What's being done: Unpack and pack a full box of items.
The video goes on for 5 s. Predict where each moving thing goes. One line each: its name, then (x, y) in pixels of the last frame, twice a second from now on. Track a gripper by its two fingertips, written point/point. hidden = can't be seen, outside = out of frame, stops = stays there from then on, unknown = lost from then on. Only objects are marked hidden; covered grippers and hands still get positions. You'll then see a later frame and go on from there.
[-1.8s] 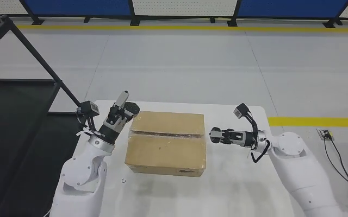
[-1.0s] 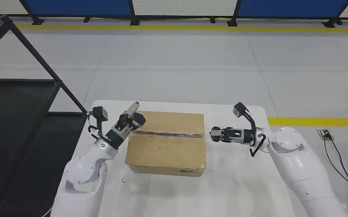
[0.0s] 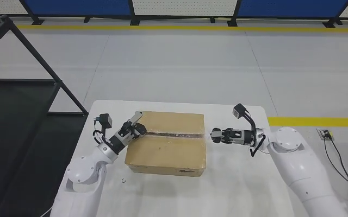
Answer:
robot's left gripper: (142, 127)/(140, 112) (142, 127)/(140, 111) (142, 128)/(141, 113) (142, 128)/(141, 113) (141, 128)/(139, 113) (140, 128)/(137, 112) (139, 128)/(135, 112) (126, 126)/(117, 112) (107, 130)/(92, 116) (102, 137)/(86, 124) (99, 142)/(83, 129)
robot's right gripper: (210, 134)/(210, 134) (210, 136)/(210, 136) (210, 136)/(210, 136) (215, 128)/(217, 136) (217, 119)/(210, 123) (195, 130)/(198, 136) (190, 129)/(194, 136) (181, 128)/(187, 136) (170, 127)/(178, 136) (158, 126)/(167, 135) (146, 123)/(156, 134)

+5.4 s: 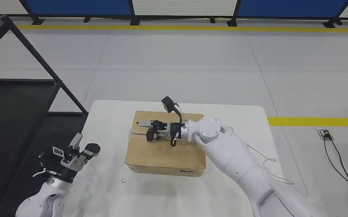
robot's left gripper: (96, 146)/(78, 133) (94, 149)/(74, 137) (94, 147)/(75, 134) (100, 145)/(83, 131) (111, 143)/(97, 129) (114, 141)/(100, 127) (119, 140)/(107, 125) (123, 139)/(112, 124) (123, 139)/(112, 124) (124, 140)/(115, 125) (125, 142)/(117, 126)
robot's right gripper: (138, 122)/(148, 135) (126, 121)/(138, 134) (122, 120)/(134, 134) (129, 122)/(141, 135) (144, 120)/(152, 131) (152, 122)/(161, 131) (167, 123)/(175, 130) (179, 134)/(188, 138) (196, 126)/(202, 135) (204, 126)/(208, 137) (198, 128)/(203, 138)

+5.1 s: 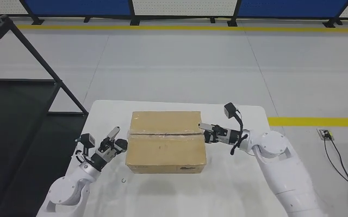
robot's left gripper: (126, 142)/(117, 127) (123, 142)/(114, 127) (119, 143)/(108, 128) (114, 145)/(101, 130) (108, 147)/(93, 133) (111, 146)/(98, 131) (120, 144)/(109, 129) (122, 144)/(113, 128) stops
robot's right gripper: (199, 124)/(204, 135) (203, 116)/(203, 126) (190, 115)/(193, 128) (169, 117)/(176, 130) (153, 116)/(163, 129) (164, 113)/(169, 124) (203, 115)/(201, 122) (205, 125)/(205, 125) (204, 126)/(204, 126) (200, 130)/(200, 130) (202, 128)/(202, 128)

